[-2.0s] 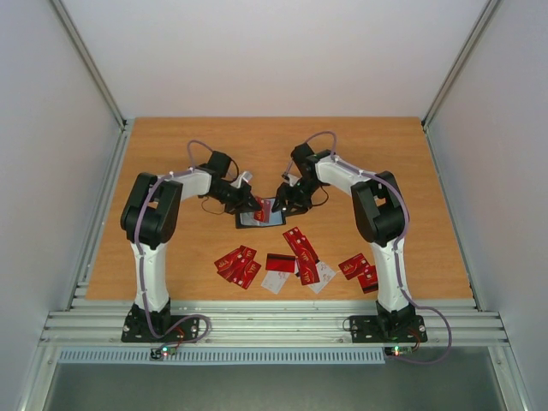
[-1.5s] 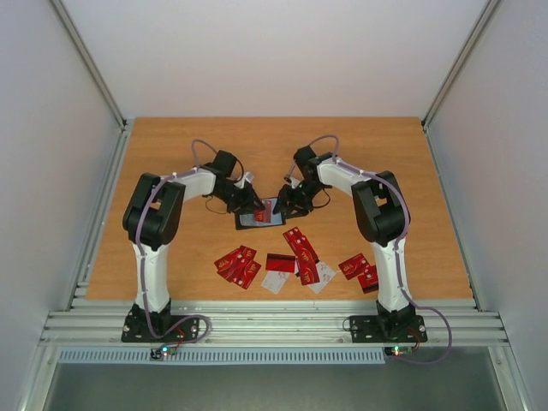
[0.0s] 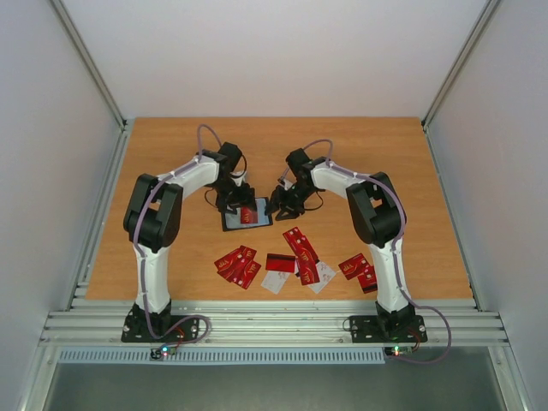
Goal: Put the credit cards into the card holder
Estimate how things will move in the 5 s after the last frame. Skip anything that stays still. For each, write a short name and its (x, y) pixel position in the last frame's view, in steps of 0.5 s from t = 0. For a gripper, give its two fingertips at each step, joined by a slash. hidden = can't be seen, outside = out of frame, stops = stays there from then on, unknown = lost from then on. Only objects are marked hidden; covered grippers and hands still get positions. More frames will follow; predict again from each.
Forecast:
robot's left gripper: (237, 213)/(256, 210) (240, 213)/(255, 210) (244, 213)/(258, 208) (244, 213)/(259, 207) (236, 218)/(258, 211) (224, 207)/(245, 203) (225, 214)/(232, 213) (231, 219)/(233, 219) (237, 215)/(238, 215) stops
robot's right gripper: (265, 214)/(276, 219) (260, 215)/(270, 220) (259, 215)/(268, 220) (259, 215)/(268, 220) (261, 215)/(273, 221) (257, 204)/(269, 210) (253, 204)/(263, 211) (249, 207)/(259, 213) (250, 214)/(260, 220) stops

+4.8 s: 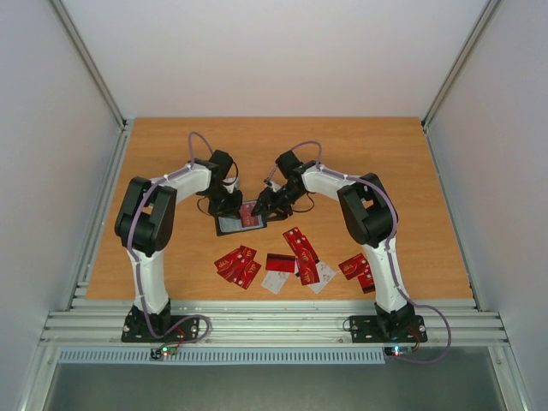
black card holder with clear sleeves: (240, 218) (240, 218) (240, 218) (243, 217) (249, 216) (255, 215) stops
red card with gold lettering: (249, 215) (249, 215) (249, 214) (251, 214) (255, 214) (262, 213) (259, 213) (262, 214) stops
robot's left gripper: (239, 218)/(239, 218) (239, 218)/(239, 218) (239, 218)/(239, 218) (240, 218)/(241, 217) (249, 216)/(249, 216) (255, 213)/(255, 213) (239, 200)/(240, 199) (224, 202)/(225, 202) (232, 207)/(233, 207) (247, 210)/(249, 209) (251, 214)/(252, 214)
robot's right gripper: (252, 216)/(262, 221) (248, 218)/(259, 222) (249, 217)/(260, 221) (246, 211)/(256, 215) (248, 215)/(259, 218) (254, 211)/(265, 214) (251, 207)/(262, 210) (242, 202)/(252, 206) (253, 210)/(265, 213) (264, 204)/(275, 208) (263, 206)/(274, 210)

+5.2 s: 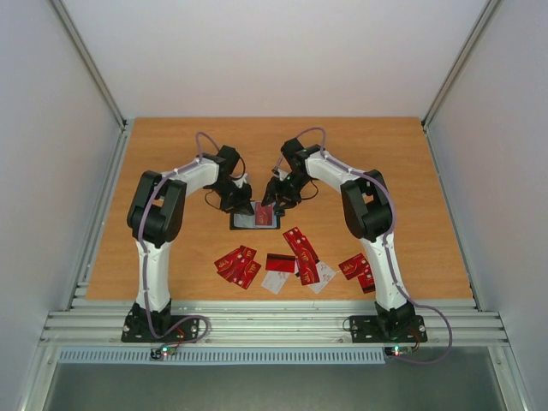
robot's left gripper: (252, 214)/(253, 213) (253, 213)/(254, 213) (253, 213)/(254, 213) (253, 214)/(255, 213) (253, 214)/(255, 214) (250, 215)/(252, 215) (246, 214)/(250, 213) (234, 209)/(239, 208) (252, 211)/(253, 211) stops
robot's right gripper: (263, 206)/(274, 210) (265, 207)/(276, 211) (265, 208)/(276, 212) (262, 206)/(272, 212) (259, 203)/(267, 210) (257, 202)/(264, 211) (246, 183)/(248, 193) (247, 188)/(252, 197) (266, 202)/(275, 207) (261, 206)/(270, 211) (262, 208)/(272, 212)

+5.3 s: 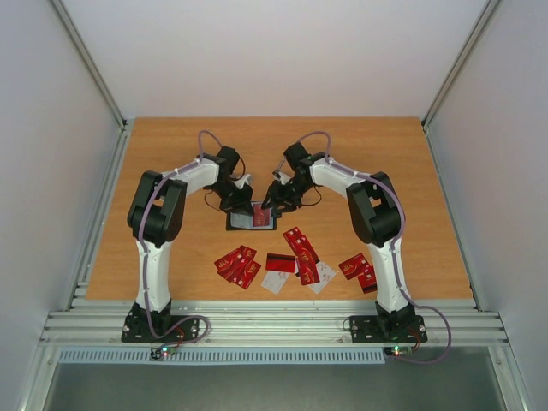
red card with gold lettering: (261, 215) (261, 215) (257, 214) (245, 214) (241, 214) (241, 215) (241, 215) (241, 215) hidden hidden hidden
red card with black stripe: (280, 263) (280, 263) (280, 263) (280, 263) (280, 263) (280, 263) (280, 263) (280, 263) (281, 264) (282, 266) (281, 283)
white card: (276, 279) (276, 279) (276, 279) (276, 279) (276, 279) (276, 279) (276, 279) (276, 279) (276, 280) (277, 282) (269, 294)
robot's left gripper: (253, 215)/(253, 215) (253, 215)/(253, 215) (252, 214)/(252, 214) (231, 205)/(231, 205) (212, 216)/(215, 215) (209, 235)/(220, 231) (261, 236)/(272, 236) (284, 243)/(295, 244) (273, 252)/(284, 255) (271, 263)/(282, 267) (271, 278)/(283, 279)
robot's right gripper: (262, 209)/(272, 212) (259, 210)/(268, 214) (252, 207)/(261, 212) (239, 203)/(248, 207) (230, 204)/(239, 208) (258, 221)/(270, 222) (305, 245)/(322, 251) (317, 241)/(332, 249) (309, 259)/(325, 267) (302, 281)/(318, 288) (296, 288)/(312, 295)

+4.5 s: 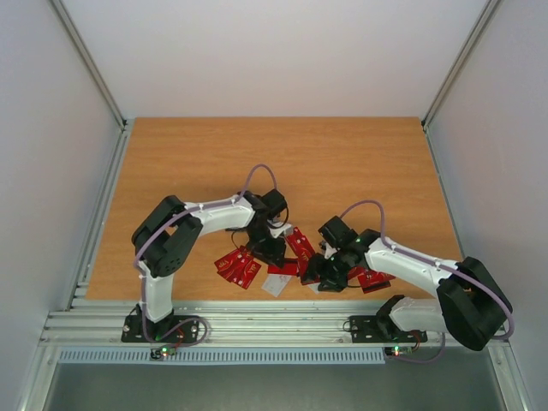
red card with black stripe: (283, 266) (280, 283) (278, 283) (278, 283) (278, 283) (276, 284) (273, 286) (269, 288) (270, 288) stops
white card: (277, 282) (269, 294) (268, 295) (268, 295) (268, 295) (267, 294) stops
robot's left gripper: (271, 264)/(282, 268) (271, 278)/(283, 279) (268, 267)/(282, 270) (256, 281)/(268, 284) (260, 277)/(273, 281) (262, 279)/(276, 280) (273, 274)/(285, 274) (267, 260)/(279, 262) (258, 265)/(271, 268) (251, 277)/(265, 279) (259, 281)/(272, 283)
robot's right gripper: (302, 282)/(318, 289) (295, 288)/(311, 295) (287, 286)/(303, 294) (280, 289)/(295, 298) (280, 286)/(295, 296) (273, 288)/(286, 298) (271, 288)/(283, 298) (284, 291)/(300, 297) (291, 297)/(308, 303) (294, 292)/(311, 298) (298, 292)/(315, 300)

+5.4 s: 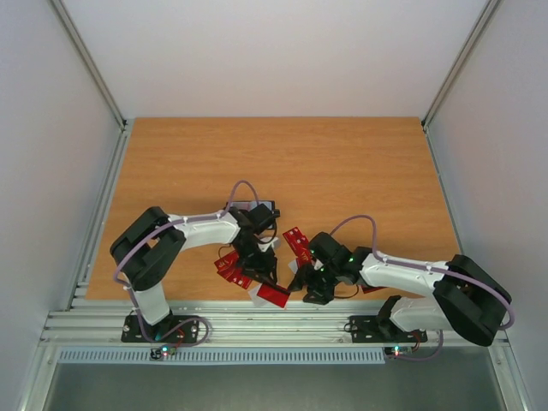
red card with black stripe: (273, 294) (273, 294) (273, 294) (273, 294) (271, 293) (271, 292) (268, 287) (278, 266) (270, 235) (266, 228) (266, 229)
robot's left gripper: (263, 281)/(276, 283) (267, 275)/(276, 276) (268, 281)/(274, 282) (268, 288)/(273, 289) (269, 289)/(275, 290) (271, 290)/(276, 290) (269, 286)/(276, 287) (257, 240)/(268, 239) (238, 208)/(251, 210) (251, 203)/(259, 206) (262, 213)/(265, 214)
robot's right gripper: (289, 290)/(304, 299) (283, 290)/(298, 299) (280, 300)/(296, 309) (274, 297)/(288, 307) (272, 298)/(281, 304) (280, 299)/(283, 301) (277, 293)/(277, 293) (282, 273)/(282, 274) (279, 230)/(279, 230) stops

